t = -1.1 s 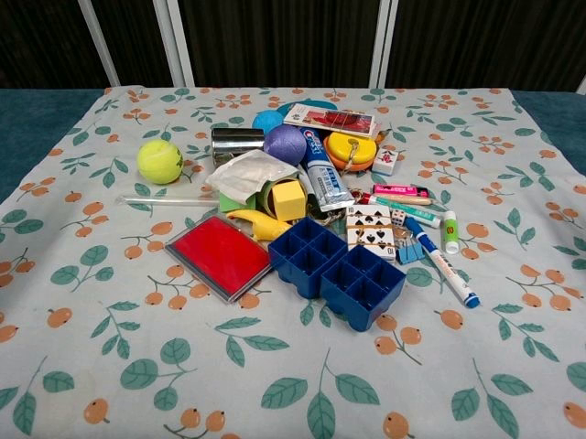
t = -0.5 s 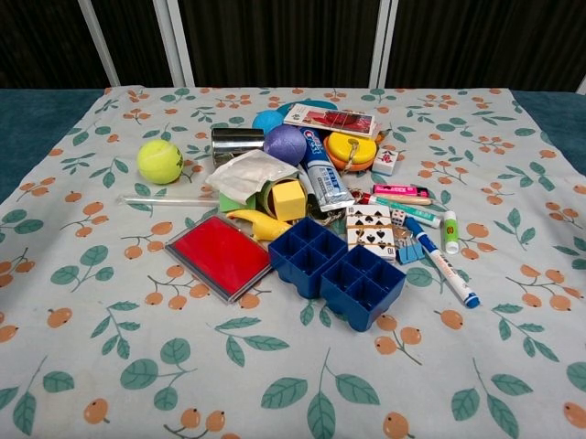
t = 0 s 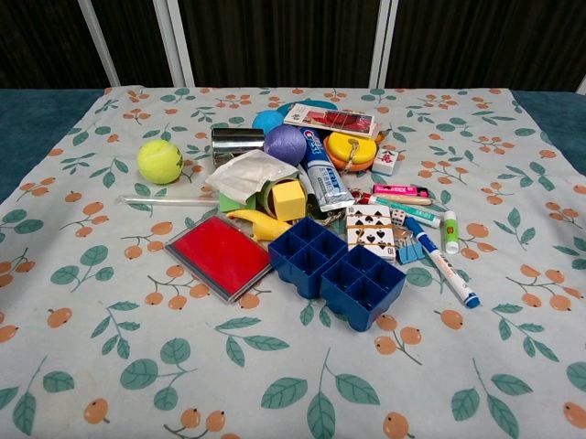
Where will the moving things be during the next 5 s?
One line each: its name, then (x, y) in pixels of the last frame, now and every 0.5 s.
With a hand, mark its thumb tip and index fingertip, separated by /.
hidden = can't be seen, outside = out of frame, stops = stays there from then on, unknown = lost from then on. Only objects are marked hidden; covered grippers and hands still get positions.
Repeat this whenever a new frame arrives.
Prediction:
green and white glue stick: (451, 231) (451, 231) (451, 231) (451, 231) (451, 231) (451, 231) (450, 231) (447, 229) (447, 206) (464, 134) (520, 26)
five-fingered robot hand: outside outside (494, 239)/(516, 175) (472, 247)/(462, 170) (460, 253)/(456, 187) (454, 251)/(453, 195) (449, 248)/(450, 203) (447, 247)/(450, 210) (448, 224)/(450, 189) (467, 152)/(469, 121) (533, 36)/(526, 17)

